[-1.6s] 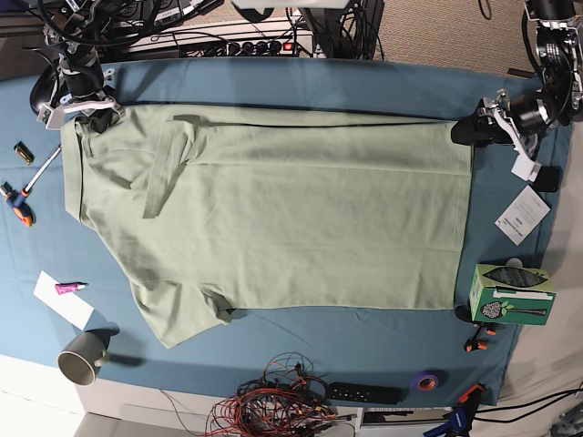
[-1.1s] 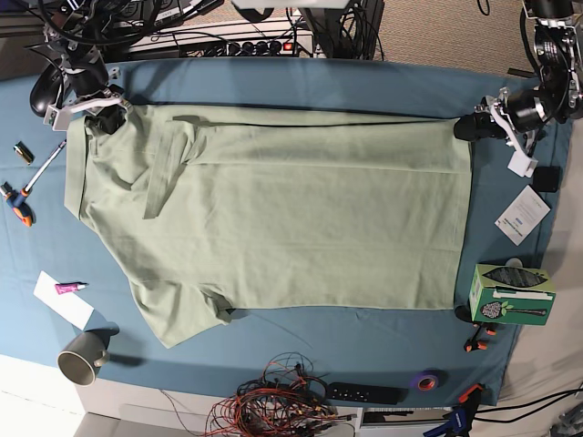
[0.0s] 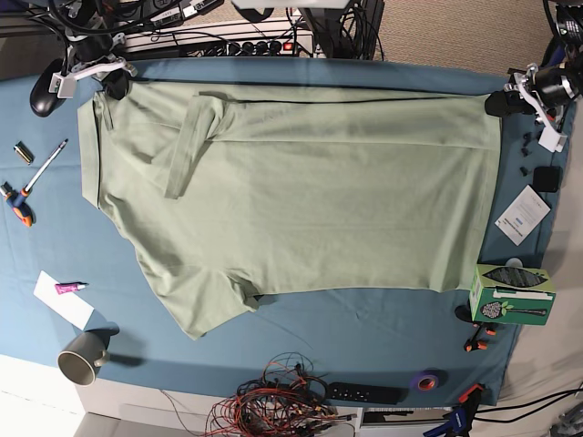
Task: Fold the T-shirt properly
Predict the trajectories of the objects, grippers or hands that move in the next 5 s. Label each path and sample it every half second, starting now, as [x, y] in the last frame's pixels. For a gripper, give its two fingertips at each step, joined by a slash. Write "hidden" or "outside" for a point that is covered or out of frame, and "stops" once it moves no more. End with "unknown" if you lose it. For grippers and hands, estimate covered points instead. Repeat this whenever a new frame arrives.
light green T-shirt: [288, 192] [284, 186] [279, 180] [276, 176] stops
robot's left gripper: [495, 114]/[493, 114] [495, 109]/[493, 109] [494, 107]/[492, 107] [496, 107]/[487, 106] [495, 108]/[486, 106] [510, 108]/[500, 106] [531, 117]/[522, 115] [549, 127]/[539, 125] [564, 145]/[554, 143] [566, 151]/[556, 148] [566, 146]/[556, 143]
robot's right gripper: [129, 87]/[128, 86] [122, 75]/[121, 74] [113, 70]/[112, 69] [115, 73]/[107, 68] [119, 59]/[111, 54] [121, 54]/[111, 50] [115, 58]/[104, 54] [122, 44]/[111, 40] [87, 101]/[71, 102] [0, 204]/outside [49, 296]/[39, 290]

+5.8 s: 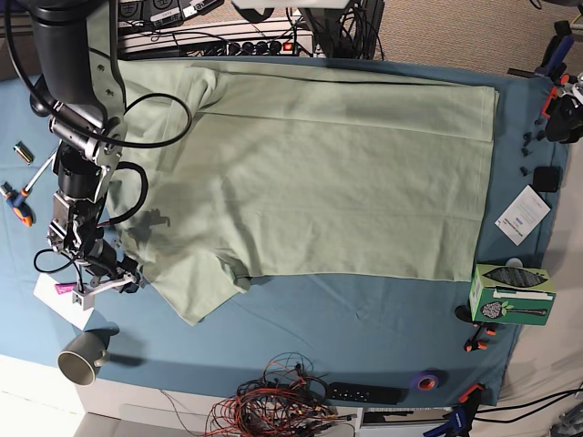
robot's left gripper: [565, 145]/[554, 143] [565, 145]/[554, 143] [565, 145]/[554, 143] [565, 145]/[554, 143] [544, 197]/[532, 193] [532, 263]/[523, 266] [502, 257]/[494, 262] [483, 264]/[475, 268] [481, 265]/[472, 270] [476, 266]/[468, 271] [469, 266]/[468, 266]
robot's right gripper: [143, 280]/[133, 274] [158, 278]/[147, 273] [160, 268]/[150, 263] [158, 260]/[157, 260] stops

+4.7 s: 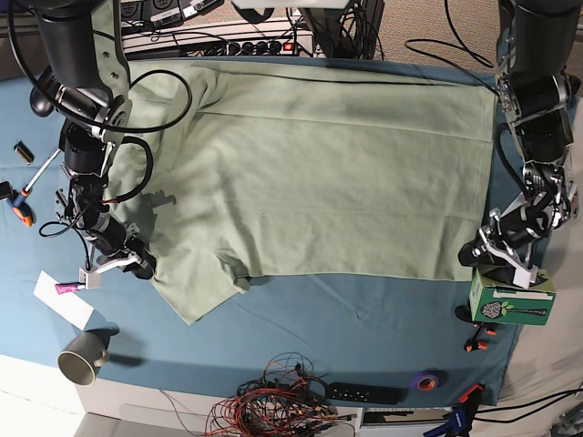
light green T-shirt: [276, 176] [276, 176] [276, 177] [274, 175] [272, 167] [272, 158] [272, 152] [272, 145] [273, 138] [275, 134] [276, 131]
robot's left gripper: [470, 265]/[466, 267] [469, 268]/[468, 268] [468, 273]/[467, 273] [479, 269]/[478, 270] [473, 228]/[473, 229] [474, 216]/[473, 217] [473, 216]/[472, 216] [480, 192]/[479, 192] [488, 191]/[487, 191] [490, 184]/[489, 184] [490, 181]/[489, 181]
robot's right gripper: [158, 263]/[158, 263] [159, 264]/[158, 264] [157, 259]/[157, 259] [143, 253]/[142, 253] [144, 235]/[143, 236] [126, 202]/[125, 202] [119, 198]/[119, 199] [127, 180]/[126, 180] [113, 165]/[112, 165] [110, 155]/[110, 155] [115, 133]/[114, 134]

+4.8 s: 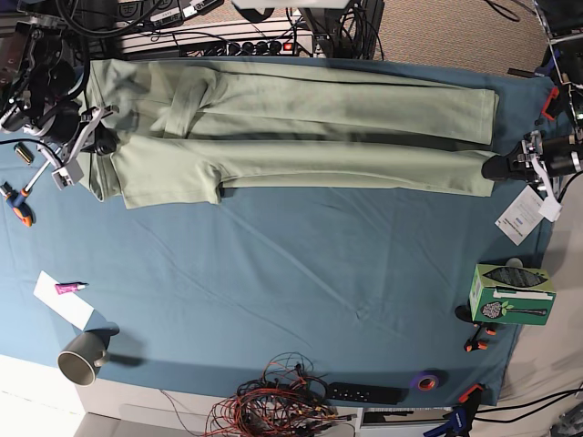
robot's left gripper: [490, 182]/[489, 182] [489, 179]/[489, 179] [489, 167]/[488, 167] [490, 160]/[485, 160] [499, 176]/[492, 175] [515, 189]/[508, 187] stops
robot's right gripper: [115, 139]/[114, 139] [117, 128]/[116, 128] [122, 108]/[121, 108] [125, 106]/[117, 110] [128, 106]/[114, 113] [90, 135]/[74, 141] [136, 154]/[121, 155] [135, 170]/[122, 167] [142, 170]/[130, 167] [141, 172]/[140, 172] [145, 132]/[144, 132]

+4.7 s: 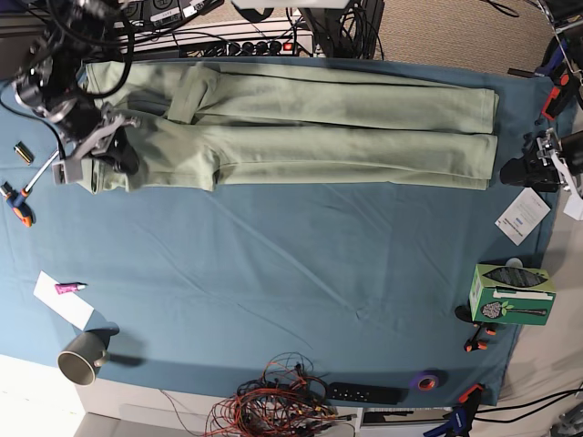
light green T-shirt: [278, 128] [278, 128] [278, 128] [278, 128] [278, 128] [278, 128] [278, 128] [278, 128] [269, 127] [248, 126] [226, 126]
robot's left gripper: [516, 188]/[507, 187] [516, 188]/[507, 187] [516, 188]/[507, 187] [516, 188]/[507, 187] [516, 188]/[507, 187] [523, 159]/[513, 158] [489, 150]/[477, 149] [478, 148]/[468, 146] [471, 141]/[469, 141] [382, 150]/[380, 147] [270, 131]/[269, 128]
robot's right gripper: [139, 160]/[139, 160] [150, 112]/[149, 112] [153, 93]/[141, 98] [134, 116]/[119, 121] [106, 147]/[90, 150] [91, 165]/[74, 166] [91, 166]/[75, 167] [91, 166]/[75, 167] [91, 166]/[75, 167] [101, 163]/[85, 163] [101, 163]/[85, 163]

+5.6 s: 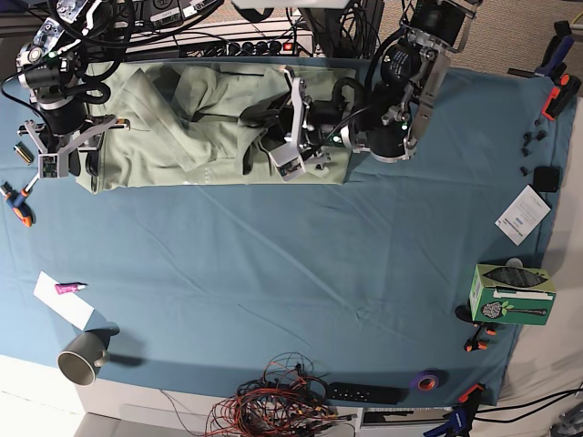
robot's left gripper: [247, 127]/[246, 124] [231, 130]/[230, 127] [232, 130]/[230, 127] [237, 140]/[225, 115] [233, 130]/[233, 130] [262, 155]/[262, 155] [260, 137]/[259, 137] [185, 71]/[185, 71] [225, 119]/[225, 119] [225, 150]/[225, 150] [213, 161]/[213, 161]

